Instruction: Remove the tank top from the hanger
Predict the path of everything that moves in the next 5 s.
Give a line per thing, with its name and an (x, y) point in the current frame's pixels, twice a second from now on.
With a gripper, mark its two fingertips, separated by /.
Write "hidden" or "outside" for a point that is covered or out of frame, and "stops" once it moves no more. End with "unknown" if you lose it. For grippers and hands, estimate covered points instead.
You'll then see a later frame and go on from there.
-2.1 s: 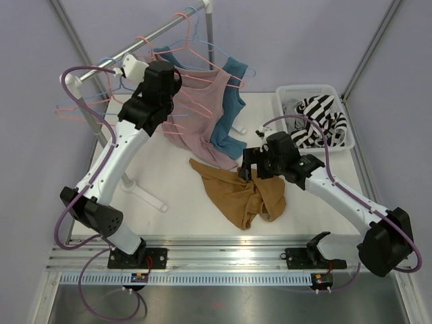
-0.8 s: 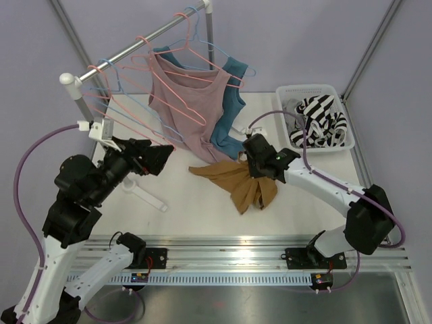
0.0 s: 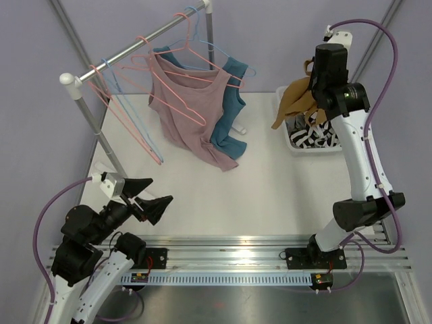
brown tank top: (302, 99) (309, 112) (305, 124) stops
robot's left gripper: (153, 179)/(172, 195) (148, 178)/(168, 192) (147, 178)/(168, 191) (145, 170)/(166, 179) (159, 120)/(177, 127) (195, 72)/(221, 66) (198, 66)/(224, 54) (194, 66)/(208, 57) (198, 58)/(199, 58) (198, 58)/(198, 57) (193, 44)/(193, 44)
robot's right gripper: (323, 80)/(323, 80) (321, 89)/(321, 89) (304, 127)/(304, 127) (297, 113)/(317, 120) (307, 90)/(330, 98) (287, 137)/(304, 141) (286, 158)/(300, 159) (285, 165)/(300, 166) stops

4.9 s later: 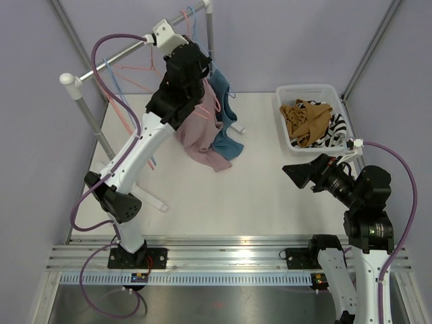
mauve tank top: (196, 118) (200, 117) (200, 117) (196, 115) (196, 115) (195, 112) (200, 119) (209, 141) (223, 176) (226, 182) (228, 178)
blue tank top: (213, 108) (213, 107) (213, 105) (212, 105) (211, 105) (210, 104) (209, 104) stops
pink wire hanger: (192, 67) (194, 65) (193, 64) (191, 65) (190, 66) (185, 60) (189, 76) (211, 121) (229, 167) (230, 178) (226, 175)
robot's left gripper: (194, 45)/(194, 45) (190, 42)/(193, 40) (187, 62)/(199, 52) (198, 65)/(202, 61) (198, 63)/(198, 63) (198, 54)/(198, 54) (200, 69)/(200, 69) (220, 121)/(220, 121) (244, 180)/(244, 180) (246, 187)/(246, 187) (231, 189)/(231, 189)
robot's right gripper: (285, 166)/(300, 167) (284, 166)/(300, 167) (284, 166)/(299, 167) (284, 166)/(299, 167) (283, 166)/(298, 167) (283, 165)/(299, 166) (284, 163)/(300, 163) (279, 160)/(290, 156) (270, 145)/(278, 139) (255, 147)/(256, 146) (271, 133)/(271, 133)

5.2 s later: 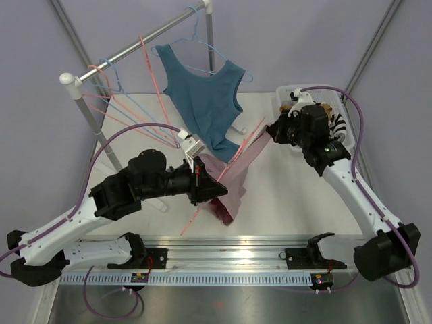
mauve tank top: (229, 177) (234, 179) (240, 184) (241, 188) (240, 189) (240, 189) (240, 189) (236, 186) (256, 152) (292, 107) (299, 112)
pink wire hanger: (224, 173) (243, 116) (232, 85) (201, 82) (180, 73) (171, 72) (173, 79) (175, 81) (174, 78) stops
robot's left gripper: (228, 191)/(228, 191) (241, 140)/(242, 140) (250, 90)/(250, 90) (219, 105)/(219, 105) (194, 71)/(194, 71) (189, 76)/(189, 75) (187, 85)/(197, 71) (202, 98)/(219, 85) (189, 145)/(211, 150) (169, 180)/(191, 189) (158, 183)/(180, 192)
robot's right gripper: (270, 128)/(270, 128) (258, 134)/(258, 134) (260, 152)/(260, 152) (255, 162)/(272, 160) (255, 161)/(271, 160) (254, 163)/(270, 163) (243, 183)/(264, 182) (244, 187)/(251, 186) (257, 159)/(258, 159) (315, 83)/(317, 83) (311, 91)/(313, 91)

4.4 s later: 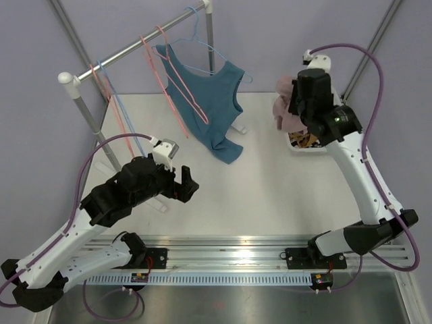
mauve tank top: (290, 105) (297, 111) (304, 114) (306, 112) stops
blue tank top: (206, 103) (206, 103) (206, 103) (206, 103) (206, 103) (206, 103) (204, 102) (200, 99) (200, 94) (212, 100) (234, 128)
pink wire hanger: (177, 79) (177, 77) (176, 76) (174, 79) (173, 81) (174, 79) (174, 75) (172, 71) (174, 70) (172, 71) (172, 76)
blue wire hanger: (200, 54) (200, 54) (200, 54) (200, 54) (200, 54) (200, 54) (198, 53) (194, 51) (197, 49) (211, 52) (244, 85)
robot's left gripper: (176, 176)/(198, 185) (158, 183)/(180, 192) (152, 181)/(175, 189) (154, 175)/(178, 181) (191, 105)/(217, 104) (205, 74)/(229, 63) (205, 61)/(222, 49) (216, 53)/(219, 51) (225, 49)/(225, 49) (233, 50)/(233, 50) (270, 87)/(270, 87)
robot's right gripper: (297, 100)/(298, 100) (319, 78)/(320, 79) (299, 115)/(305, 117) (300, 100)/(322, 106) (284, 116)/(302, 122) (278, 159)/(290, 159) (277, 180)/(286, 179) (278, 183)/(286, 181) (278, 183)/(286, 182) (278, 177)/(289, 177) (291, 158)/(309, 160)

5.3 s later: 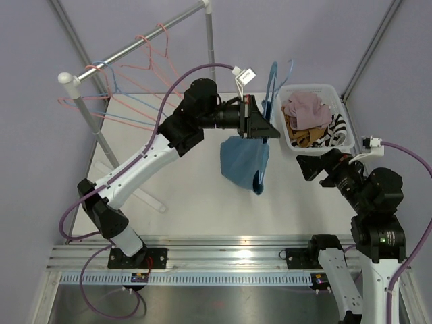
blue tank top: (248, 154) (244, 170) (244, 171) (244, 171) (244, 172) (246, 169) (248, 164) (249, 163) (246, 178) stops
blue wire hanger: (269, 118) (252, 160) (249, 167) (249, 166) (249, 167) (247, 156) (245, 143) (246, 61) (243, 71) (232, 77) (203, 60)
robot's left gripper: (279, 133)/(280, 133) (254, 180)/(254, 181) (249, 190)/(249, 190) (250, 189)/(250, 189) (250, 190)/(250, 190) (246, 192)/(246, 193) (246, 178)/(246, 179) (264, 90)/(264, 90) (261, 96)/(262, 96) (256, 96)/(257, 96) (227, 55)/(227, 55)
robot's right gripper: (299, 155)/(319, 158) (282, 145)/(296, 140) (273, 132)/(282, 126) (270, 129)/(276, 123) (269, 129)/(271, 127) (281, 109)/(281, 109) (277, 105)/(277, 105) (268, 127)/(268, 127) (258, 159)/(258, 159) (253, 159)/(267, 157) (255, 161)/(269, 159)

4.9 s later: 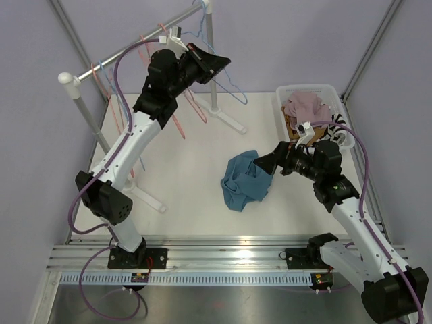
pink wire hanger: (174, 77) (167, 73) (168, 73) (170, 70) (171, 68) (173, 70) (173, 74) (173, 73) (174, 73) (173, 75) (172, 77)
pink wire hanger: (159, 87) (142, 73) (144, 72) (146, 76) (152, 76) (153, 76) (159, 82) (158, 80) (157, 84) stops
blue wire hanger: (204, 61) (200, 56) (201, 56) (200, 53) (195, 48) (191, 62) (192, 64) (189, 64) (189, 64) (186, 59) (194, 62)
robot's left gripper: (229, 60)/(229, 60) (222, 50)/(222, 50) (222, 58)/(222, 58) (223, 53)/(223, 53) (218, 44)/(218, 44) (215, 53)/(217, 43) (224, 65)/(233, 47) (214, 80)/(229, 61) (204, 68)/(224, 53) (206, 85)/(229, 78) (165, 106)/(188, 108)
robot's right gripper: (255, 161)/(269, 158) (253, 164)/(268, 162) (253, 164)/(267, 163) (253, 166)/(267, 165) (253, 167)/(267, 165) (252, 168)/(266, 167) (249, 171)/(266, 172) (245, 172)/(265, 173) (239, 174)/(258, 174) (233, 179)/(253, 176) (241, 182)/(242, 181)

